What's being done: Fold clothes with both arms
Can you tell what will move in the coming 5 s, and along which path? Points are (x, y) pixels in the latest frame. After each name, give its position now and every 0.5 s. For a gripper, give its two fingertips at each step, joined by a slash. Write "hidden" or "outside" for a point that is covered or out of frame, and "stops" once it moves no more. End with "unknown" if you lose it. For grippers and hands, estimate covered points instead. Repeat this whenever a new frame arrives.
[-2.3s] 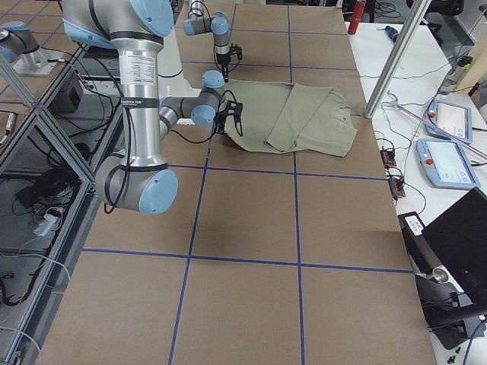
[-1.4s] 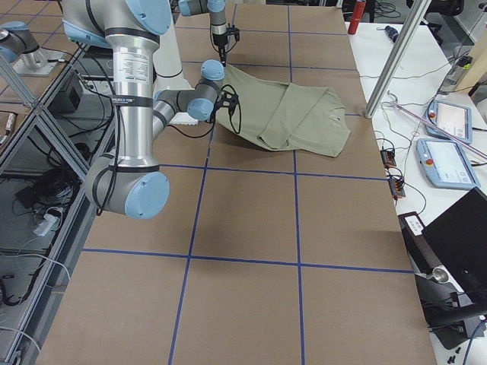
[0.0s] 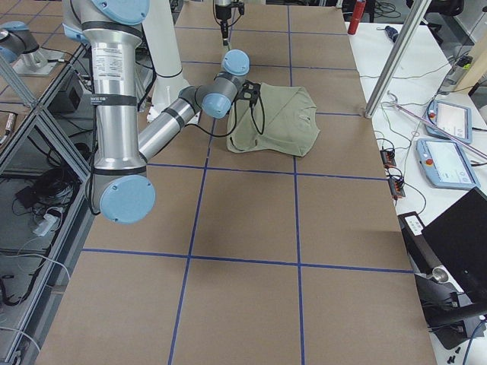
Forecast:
olive green shirt: (266, 113) (275, 114) (279, 114) (282, 115) (282, 116) stops
robot's left gripper: (224, 46)/(224, 46) (251, 49)/(251, 50) (276, 54)/(276, 55) (292, 63)/(292, 64) (298, 74)/(298, 74) (300, 76)/(300, 76) (302, 77)/(302, 77) (301, 78)/(303, 79) (299, 74)/(305, 78) (298, 72)/(306, 77) (296, 70)/(304, 74)
robot's right gripper: (226, 107)/(226, 108) (255, 111)/(255, 112) (280, 114)/(280, 115) (300, 122)/(299, 122) (308, 132)/(307, 132) (310, 135)/(310, 136) (311, 135)/(310, 135) (310, 133)/(308, 137) (310, 128)/(303, 142) (278, 127)/(272, 142) (264, 132)/(258, 147)

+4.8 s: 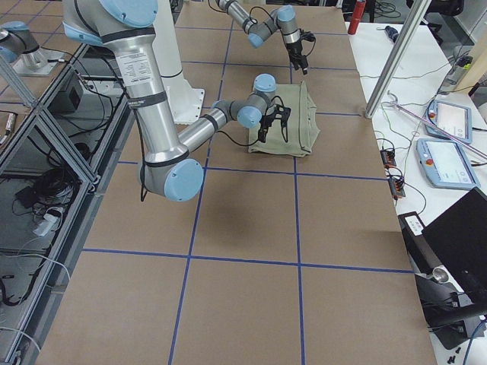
olive green shirt: (282, 119) (282, 119) (282, 119) (278, 121) (274, 123) (266, 125) (252, 127) (239, 130) (234, 131) stops
robot's left gripper: (297, 70)/(304, 74) (296, 70)/(304, 73) (296, 69)/(303, 73) (295, 68)/(303, 72) (295, 68)/(303, 72) (295, 66)/(303, 69) (293, 65)/(300, 69) (288, 66)/(295, 70) (271, 76)/(277, 80) (247, 88)/(254, 94) (244, 88)/(251, 95)
robot's right gripper: (267, 128)/(261, 143) (262, 137)/(255, 151) (258, 140)/(252, 153) (255, 145)/(253, 150) (249, 147)/(248, 147) (220, 144)/(220, 144) (190, 135)/(190, 136) (177, 126)/(174, 134) (204, 112)/(197, 127) (230, 102)/(222, 118) (234, 102)/(226, 118)

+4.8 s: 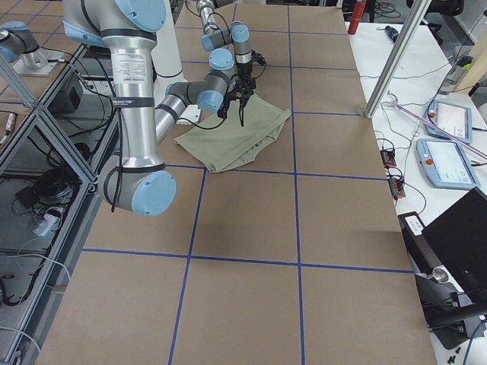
olive green shirt: (234, 131) (234, 131) (234, 131) (234, 131) (234, 131) (242, 127) (253, 122) (268, 117) (279, 114) (281, 115) (283, 115)
robot's left gripper: (244, 88)/(251, 95) (246, 89)/(253, 95) (247, 89)/(253, 95) (248, 91)/(252, 95) (250, 93)/(250, 94) (263, 87)/(264, 88) (283, 85)/(283, 85) (302, 82)/(302, 82) (318, 86)/(318, 86) (330, 89)/(330, 89) (333, 81)/(336, 85)
robot's right gripper: (233, 101)/(225, 117) (235, 103)/(227, 119) (236, 102)/(228, 118) (237, 102)/(229, 118) (238, 102)/(230, 118) (240, 101)/(232, 118) (243, 101)/(234, 118) (245, 102)/(236, 118) stops

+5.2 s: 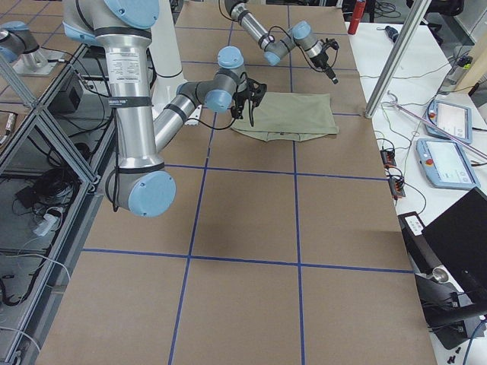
robot's left gripper: (331, 78)/(335, 84) (322, 79)/(327, 84) (316, 80)/(320, 85) (306, 74)/(309, 79) (293, 55)/(294, 61) (282, 46)/(282, 52) (281, 45)/(280, 51) stops
robot's right gripper: (250, 101)/(241, 118) (251, 100)/(242, 117) (252, 99)/(243, 116) (250, 107)/(243, 123) (253, 102)/(249, 116) (257, 106)/(255, 118) (250, 114)/(249, 125) (242, 119)/(242, 129) (239, 121)/(239, 130) stops

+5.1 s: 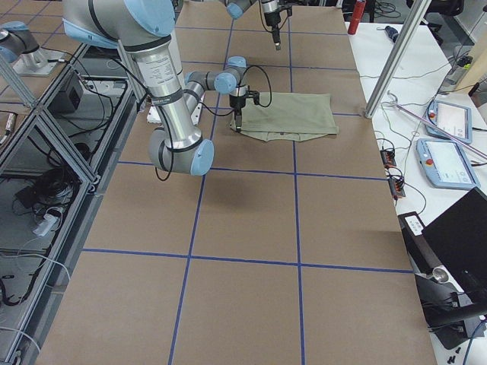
robot's right gripper: (238, 124)/(239, 133) (239, 131)/(240, 140) (243, 133)/(244, 142) (251, 121)/(254, 131) (252, 120)/(254, 131) (249, 123)/(251, 133) (249, 126)/(251, 136) (249, 130)/(251, 140) (250, 137)/(252, 148) (253, 134)/(254, 145) (266, 120)/(269, 131)

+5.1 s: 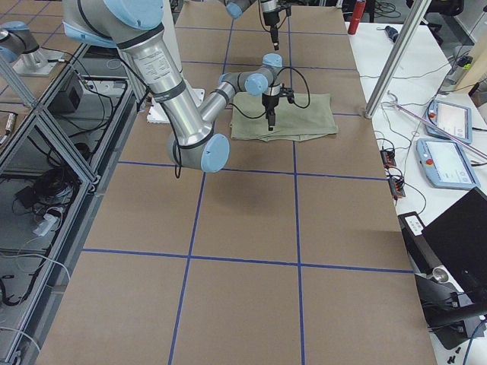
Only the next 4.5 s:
robot's left gripper: (277, 46)/(276, 51) (278, 45)/(277, 50) (278, 44)/(277, 49) (278, 44)/(277, 49) (278, 45)/(278, 49) (278, 45)/(278, 49) (265, 57)/(267, 61) (248, 70)/(253, 75) (239, 84)/(244, 90) (234, 91)/(240, 97)
robot's right gripper: (267, 120)/(270, 131) (280, 126)/(284, 136) (289, 130)/(293, 141) (294, 132)/(299, 142) (296, 139)/(301, 150) (298, 134)/(303, 145) (292, 115)/(296, 128) (283, 102)/(285, 116) (277, 103)/(277, 118) (274, 106)/(274, 121)

